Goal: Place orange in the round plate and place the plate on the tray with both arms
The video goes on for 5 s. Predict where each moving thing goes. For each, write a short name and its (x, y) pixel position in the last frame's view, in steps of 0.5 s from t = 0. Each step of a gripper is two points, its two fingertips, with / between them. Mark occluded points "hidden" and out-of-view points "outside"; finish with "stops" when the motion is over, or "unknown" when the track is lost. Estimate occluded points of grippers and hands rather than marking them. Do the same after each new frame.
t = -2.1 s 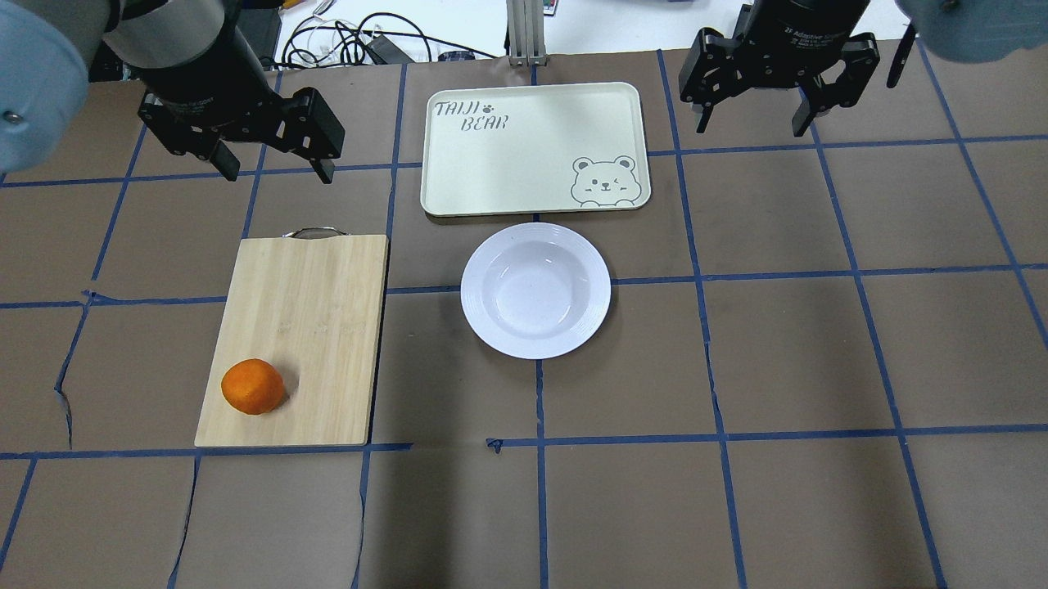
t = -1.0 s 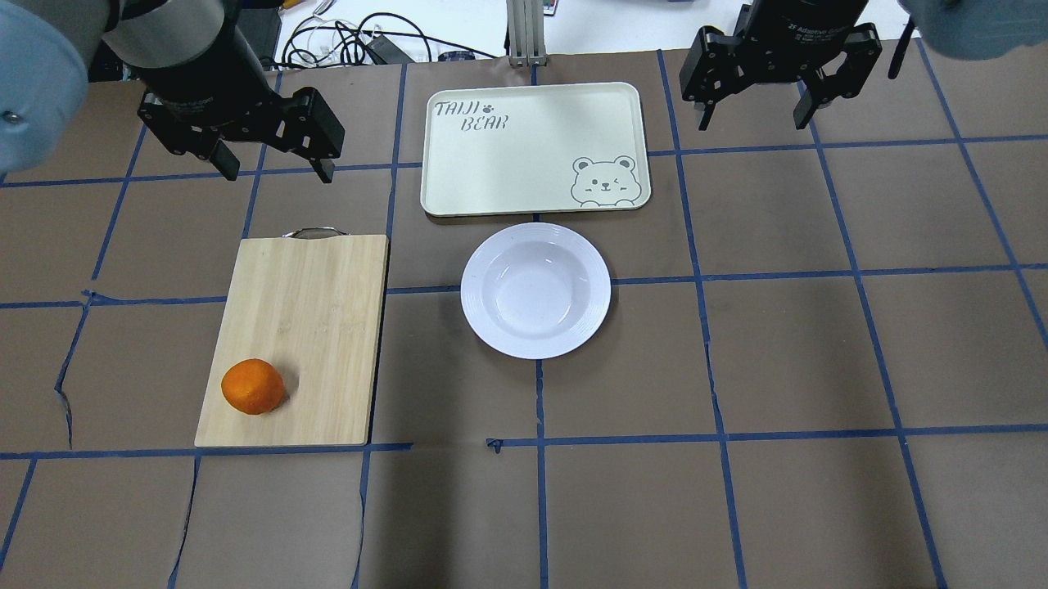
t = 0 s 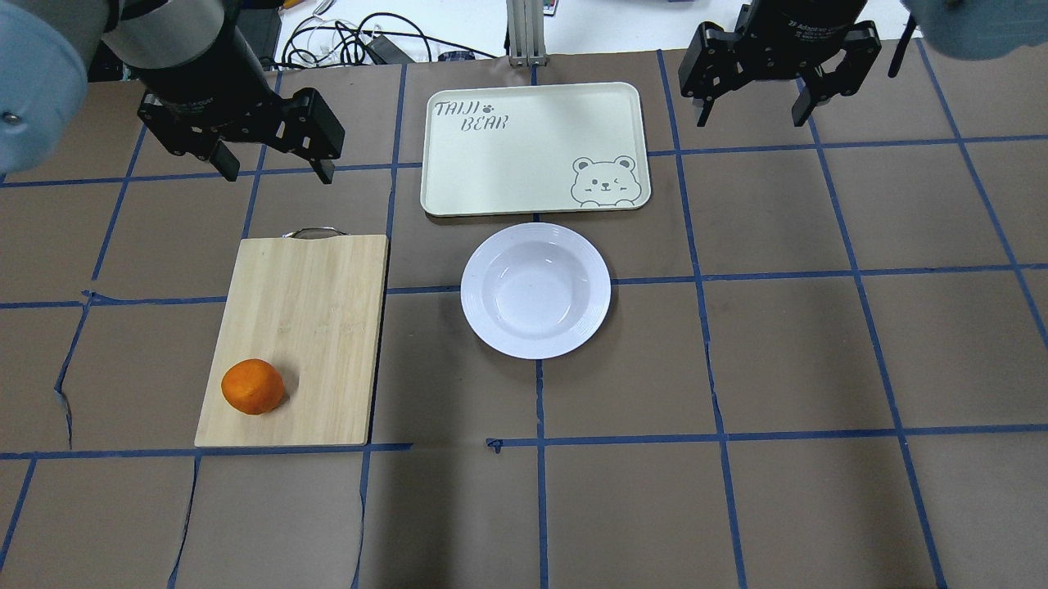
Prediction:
orange: (252, 386) (252, 386) (252, 386) (252, 386) (252, 383) (251, 379) (255, 361) (358, 313) (462, 265) (526, 278) (526, 278)
robot's left gripper: (238, 174)/(325, 176) (230, 196)/(317, 197) (194, 291)/(270, 286) (185, 365)/(255, 366) (211, 381)/(276, 385) (227, 386)/(282, 391) (233, 358)/(281, 361) (308, 286)/(355, 280) (444, 258)/(488, 245) (509, 284)/(553, 272) (493, 267)/(549, 252)

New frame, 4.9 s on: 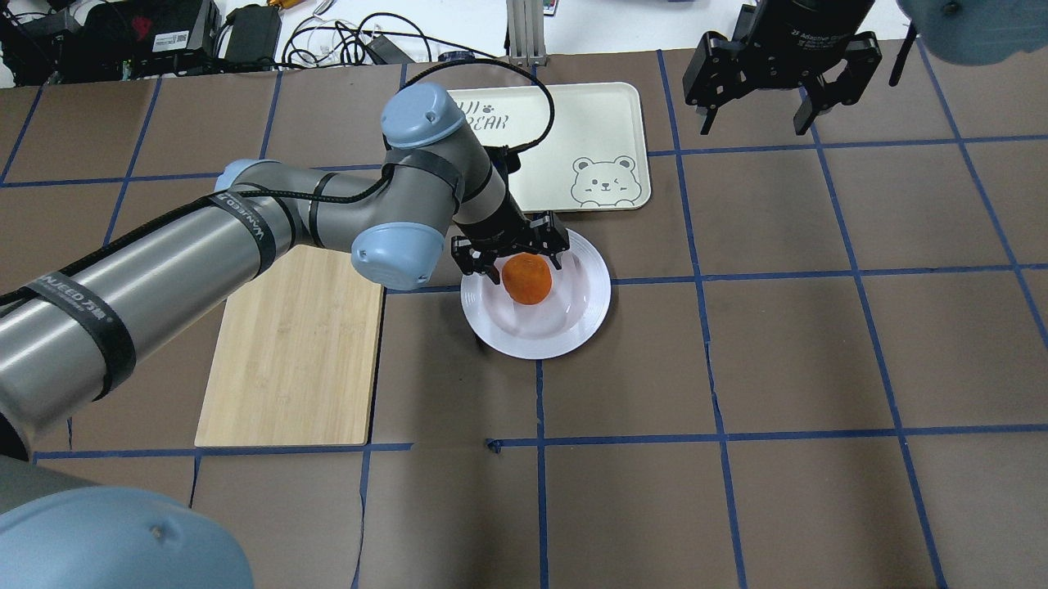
orange: (526, 278) (528, 280) (530, 282) (533, 282) (534, 280) (534, 280) (534, 280) (531, 280) (529, 280) (502, 289) (494, 268)
white round plate: (535, 290) (535, 290) (535, 290) (535, 290) (535, 290) (535, 290) (535, 290) (534, 290) (533, 289) (526, 286) (527, 264)
robot's left gripper: (498, 276)/(554, 261) (434, 224)/(498, 210) (342, 220)/(423, 213) (302, 215)/(387, 211) (287, 199)/(370, 192) (283, 199)/(366, 192) stops
robot's right gripper: (706, 126)/(794, 126) (668, 135)/(744, 150) (604, 212)/(659, 229) (578, 264)/(619, 281) (576, 272)/(614, 287) (580, 282)/(615, 299) (572, 285)/(604, 306) (565, 285)/(594, 307) (567, 292)/(585, 305) (572, 296)/(575, 298) (574, 278)/(577, 281)

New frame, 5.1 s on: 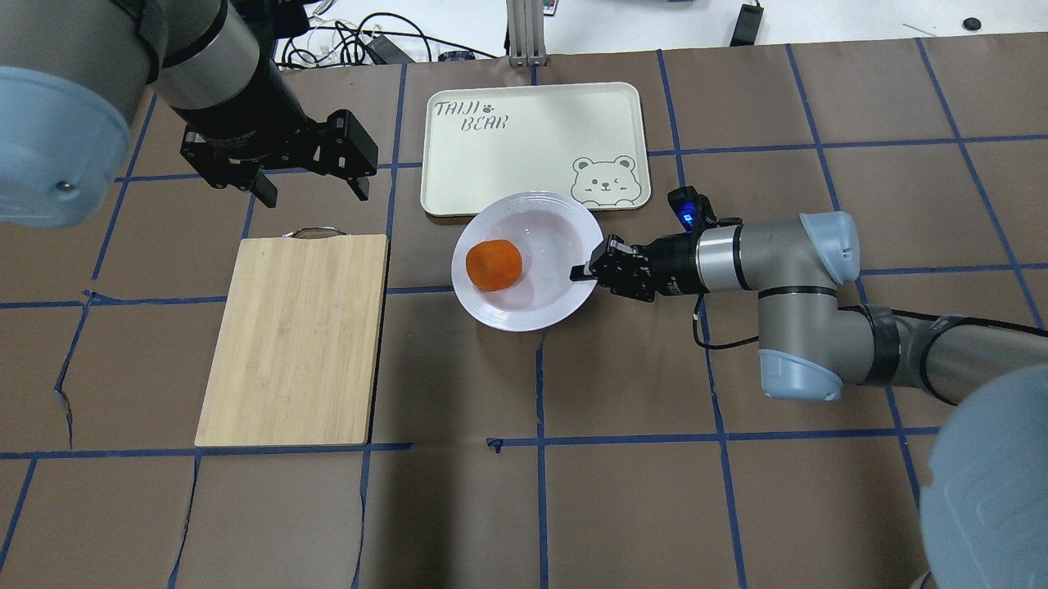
orange: (493, 265) (494, 169) (515, 105) (513, 115) (506, 141) (504, 159) (514, 160) stops
white round plate: (527, 262) (530, 172) (532, 127) (531, 128) (529, 137) (527, 145) stops
robot's right gripper: (574, 273)/(577, 275) (576, 183)/(578, 187) (577, 123)/(579, 127) (577, 127)/(579, 131) (573, 139)/(575, 142) (570, 149)/(575, 156) (575, 132)/(589, 151) (609, 103)/(647, 132) (682, 90)/(744, 108) (713, 107)/(802, 111) (731, 132)/(829, 134)

